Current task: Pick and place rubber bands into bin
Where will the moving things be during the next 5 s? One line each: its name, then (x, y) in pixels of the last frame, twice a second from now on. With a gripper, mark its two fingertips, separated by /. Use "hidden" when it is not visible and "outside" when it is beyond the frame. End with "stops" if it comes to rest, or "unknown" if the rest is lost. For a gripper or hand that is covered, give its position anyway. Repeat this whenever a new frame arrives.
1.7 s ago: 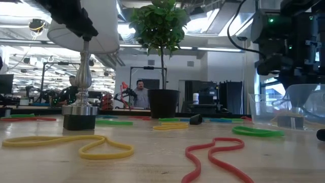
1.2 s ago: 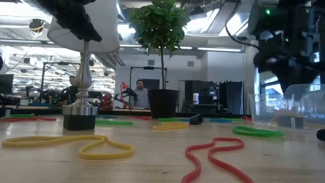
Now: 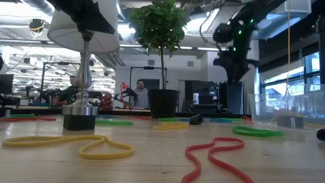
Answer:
red rubber band: (248, 118) (248, 118) (248, 118) (248, 118) (249, 113) (250, 107) (248, 94) (246, 77) (265, 70) (289, 66) (302, 103)
robot's left gripper: (115, 32)/(115, 32) (115, 33)/(115, 33) (115, 34)/(115, 34) (115, 34)/(115, 34) (115, 34)/(115, 34) (115, 34)/(115, 34) (115, 34)/(115, 34) (115, 34)/(115, 34) (112, 34)/(112, 34) (109, 35)/(109, 35) (109, 35)/(109, 35)
robot's right gripper: (229, 85)/(234, 84) (239, 102)/(245, 102) (241, 114)/(248, 115) (243, 119)/(249, 118) (247, 117)/(248, 117) (247, 95)/(247, 95) (245, 80)/(245, 80) (242, 60)/(242, 60) (239, 26)/(239, 26) (279, 55)/(279, 55) (298, 96)/(300, 96)

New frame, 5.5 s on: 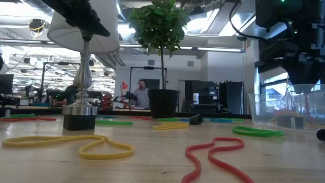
red rubber band: (302, 106) (298, 109) (295, 113) (292, 115) stops
wide black band: (79, 123) (79, 123) (79, 123) (79, 123) (79, 123) (79, 123) (79, 123) (79, 123) (81, 118) (119, 59) (169, 10)
robot's left gripper: (109, 35)/(109, 35) (109, 35)/(109, 35) (110, 34)/(110, 34) (109, 34)/(109, 34) (109, 30)/(109, 30) (126, 33)/(126, 33) (123, 46)/(123, 46) (94, 92)/(90, 91) (75, 127)/(70, 129) (129, 63)/(129, 63) outside
robot's right gripper: (297, 95)/(306, 95) (297, 96)/(307, 95) (290, 93)/(298, 94) (289, 93)/(290, 93) (289, 93)/(290, 93) (297, 92)/(297, 92) (304, 53)/(303, 54) (305, 44)/(305, 45) (305, 43)/(304, 44) (276, 27)/(275, 28) outside/(215, 4)

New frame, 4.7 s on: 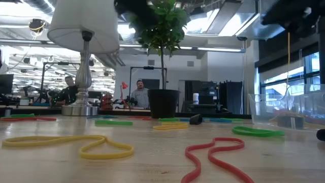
wide black band: (144, 20) (185, 3) (178, 3) (171, 3) (171, 4) (171, 3) (171, 3) (188, 13) (208, 25) (249, 51) (290, 90)
robot's left gripper: (153, 21)/(153, 21) outside outside outside outside outside outside outside outside (121, 21)/(121, 20) (109, 29)/(109, 29)
robot's right gripper: (259, 19)/(258, 23) (199, 0)/(200, 13) outside/(187, 6) outside/(181, 4) outside/(181, 4) outside outside (192, 1)/(192, 1) (212, 16)/(212, 16) (251, 48)/(251, 48) (284, 84)/(284, 85)

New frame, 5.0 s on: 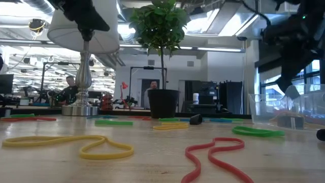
wide black band: (290, 90) (309, 106) (312, 115) stops
yellow rubber band: (71, 146) (71, 146) (71, 146) (71, 146) (71, 146) (71, 146) (71, 146) (71, 144) (111, 106) (159, 59) (166, 108)
robot's left gripper: (109, 29)/(109, 29) (109, 30)/(109, 29) (109, 30)/(109, 30) (108, 26)/(108, 26) (114, 30)/(113, 28) (102, 91)/(95, 89) (88, 143)/(80, 149) (78, 149)/(78, 149) (132, 63)/(132, 63) (169, 40)/(169, 40) (172, 44)/(172, 44)
robot's right gripper: (284, 84)/(284, 85) (307, 98)/(310, 97) (305, 97)/(312, 95) (288, 80)/(292, 82) (288, 65)/(290, 70) (288, 65)/(288, 69) (288, 65)/(288, 69) (287, 64)/(286, 68) (248, 29)/(246, 38) (209, 18)/(207, 28) (181, 27)/(183, 35)

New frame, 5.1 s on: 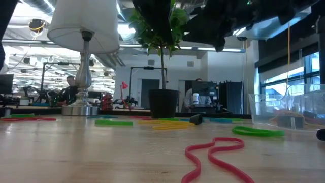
yellow rubber band: (166, 123) (166, 123) (166, 123) (166, 123) (165, 117) (174, 91) (182, 68) (181, 63) (184, 56) (188, 55) (213, 64)
robot's left gripper: (172, 45)/(172, 45) (161, 75)/(160, 75) (160, 105)/(158, 107) (157, 116)/(155, 119) (157, 125)/(156, 125) (174, 70)/(174, 70) (176, 59)/(176, 59) (180, 53)/(180, 53) (187, 47)/(187, 47) (190, 44)/(190, 44) (188, 44)/(190, 44)
robot's right gripper: (180, 30)/(182, 39) (199, 72)/(201, 77) (203, 76)/(206, 82) (203, 75)/(206, 82) (202, 75)/(205, 81) (194, 62)/(196, 69) (178, 33)/(181, 40) (182, 46)/(185, 52) (182, 49)/(186, 55) (188, 58)/(188, 58) (210, 61)/(210, 61)

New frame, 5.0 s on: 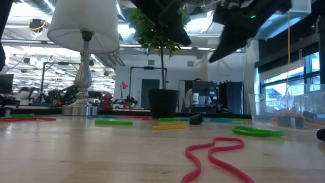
yellow rubber band: (213, 64) (276, 57) (279, 81) (283, 104) (284, 115) (284, 116) stops
robot's left gripper: (188, 44)/(190, 44) (187, 42)/(190, 41) (188, 41)/(191, 39) (189, 40)/(192, 38) (190, 39)/(193, 37) (190, 39)/(193, 37) (170, 37)/(172, 35) (86, 60)/(85, 59) outside outside outside
robot's right gripper: (210, 61)/(210, 61) (268, 57)/(268, 57) (286, 83)/(286, 83) (264, 92)/(264, 92) (272, 96)/(274, 99) (267, 76)/(269, 78) (230, 44)/(231, 48) (217, 59)/(218, 62) (210, 59)/(211, 62) stops

